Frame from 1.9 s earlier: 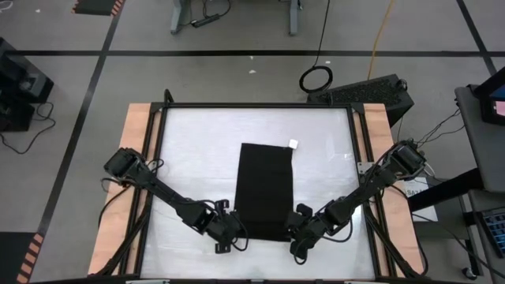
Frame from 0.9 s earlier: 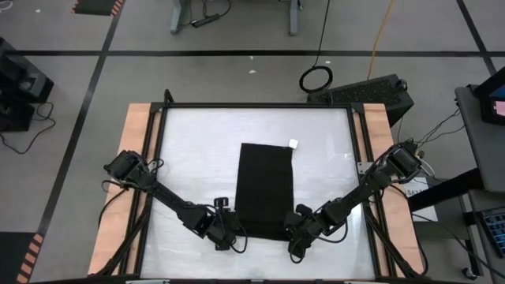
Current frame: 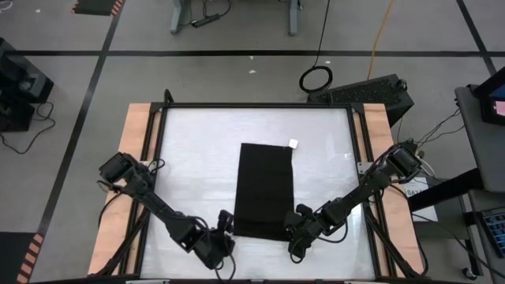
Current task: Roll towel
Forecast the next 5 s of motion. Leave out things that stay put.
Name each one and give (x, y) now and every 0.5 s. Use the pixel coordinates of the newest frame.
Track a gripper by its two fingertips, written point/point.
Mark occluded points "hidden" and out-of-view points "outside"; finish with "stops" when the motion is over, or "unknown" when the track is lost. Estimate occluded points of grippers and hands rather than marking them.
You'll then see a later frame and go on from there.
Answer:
black towel: (264, 193) (264, 193) (264, 193) (265, 194) (265, 194) (265, 194) (265, 194) (264, 194) (265, 196) (267, 201) (268, 203)
robot's left gripper: (239, 231)/(235, 242) (241, 227)/(237, 237) (241, 230)/(239, 234) (239, 232)/(239, 232) (239, 232)/(239, 233) (239, 233)/(239, 233) (239, 233)/(239, 233) (242, 233)/(242, 233) (239, 233)/(239, 233) (235, 238)/(235, 238) (234, 238)/(234, 238)
robot's right gripper: (287, 235)/(288, 234) (287, 236)/(287, 234) (287, 236)/(287, 235) (290, 245)/(289, 238) (289, 260)/(285, 248) (287, 248)/(284, 236) (288, 246)/(285, 235) (288, 238)/(287, 230) (291, 248)/(291, 247) stops

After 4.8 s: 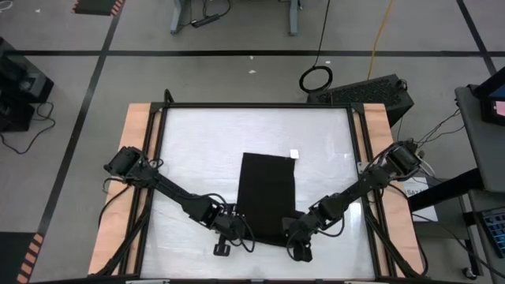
black towel: (267, 201) (270, 207) (272, 211) (272, 210) (271, 209) stops
robot's left gripper: (235, 237)/(235, 237) (233, 243)/(233, 243) (230, 246)/(230, 248) (238, 249)/(237, 251) (243, 265)/(241, 267) (250, 257)/(249, 259) (251, 244)/(250, 246) (250, 241)/(249, 243) (249, 239)/(248, 240) stops
robot's right gripper: (291, 248)/(291, 247) (291, 246)/(291, 246) (293, 253)/(293, 253) (294, 246)/(294, 246) (293, 244)/(293, 244) (293, 244)/(293, 244) (292, 244)/(292, 244) (293, 246)/(293, 245) (298, 245)/(297, 237) (299, 259)/(294, 248) (297, 261)/(292, 252)

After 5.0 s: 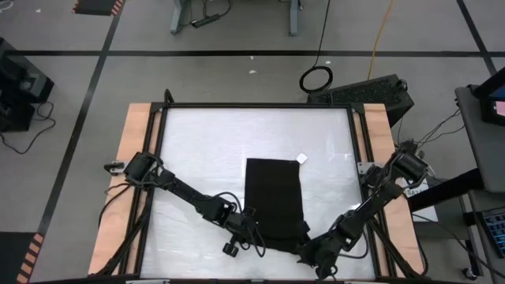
robot's left gripper: (250, 237)/(249, 238) (249, 238)/(248, 239) (250, 235)/(247, 241) (247, 237)/(241, 247) (245, 236)/(244, 238) (242, 241)/(242, 242) (241, 249)/(240, 249) (241, 247)/(240, 248) (243, 246)/(243, 247) (243, 246)/(243, 247) (246, 253)/(246, 254)
robot's right gripper: (297, 261)/(292, 252) (297, 255)/(293, 246) (297, 248)/(296, 240) (297, 243)/(297, 243) (296, 247)/(296, 247) (295, 251)/(295, 251) (293, 260)/(293, 260) stops

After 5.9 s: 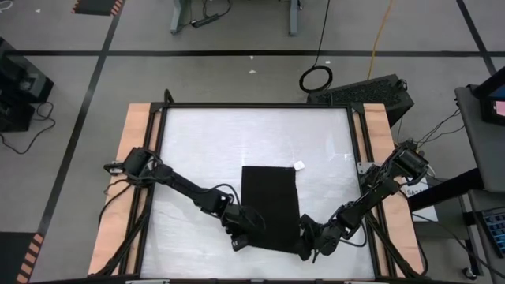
robot's left gripper: (244, 242)/(245, 243) (241, 241)/(241, 242) (242, 237)/(243, 238) (243, 236)/(243, 237) (244, 237)/(244, 238) (244, 238)/(244, 239) (238, 244)/(239, 248) (236, 239)/(234, 247) (245, 241)/(241, 249) (243, 236)/(238, 247) (241, 239)/(239, 245)
robot's right gripper: (294, 248)/(294, 248) (293, 249)/(295, 246) (299, 275)/(296, 267) (289, 262)/(287, 254) (291, 250)/(288, 243) (293, 251)/(289, 240) (292, 245)/(290, 240) (291, 243)/(291, 243) (290, 244)/(290, 244) (289, 243)/(289, 243) (285, 241)/(285, 241)

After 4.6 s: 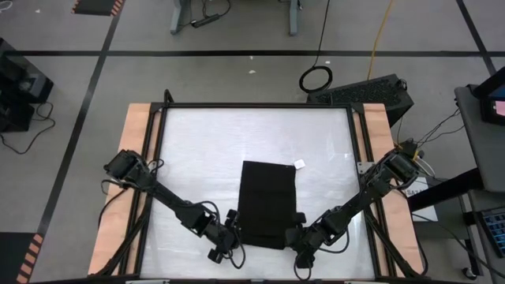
robot's left gripper: (243, 236)/(238, 248) (241, 241)/(240, 244) (238, 248)/(238, 249) (238, 247)/(238, 248) (241, 246)/(241, 246) (244, 238)/(244, 239) (241, 234)/(241, 239) (237, 233)/(232, 245) (244, 238)/(238, 249) (244, 231)/(242, 240) (244, 231)/(243, 232)

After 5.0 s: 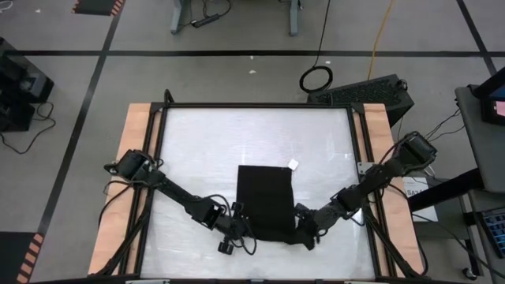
black towel: (266, 204) (266, 203) (266, 201) (267, 200) (267, 204) (267, 209) (268, 213) (271, 216) (270, 215) stops
robot's left gripper: (244, 231)/(243, 232) (243, 232)/(243, 232) (244, 228)/(244, 228) (244, 227)/(244, 227) (243, 231)/(243, 232) (240, 241)/(240, 241) (240, 243)/(240, 243) (246, 242)/(245, 246) (247, 244)/(242, 252) (247, 238)/(239, 253) (244, 236)/(242, 241)
robot's right gripper: (287, 242)/(288, 239) (301, 258)/(297, 250) (291, 256)/(285, 244) (289, 241)/(285, 228) (289, 233)/(288, 226) (289, 242)/(289, 242) (290, 246)/(290, 245) (292, 248)/(292, 248) (289, 245)/(289, 245) stops

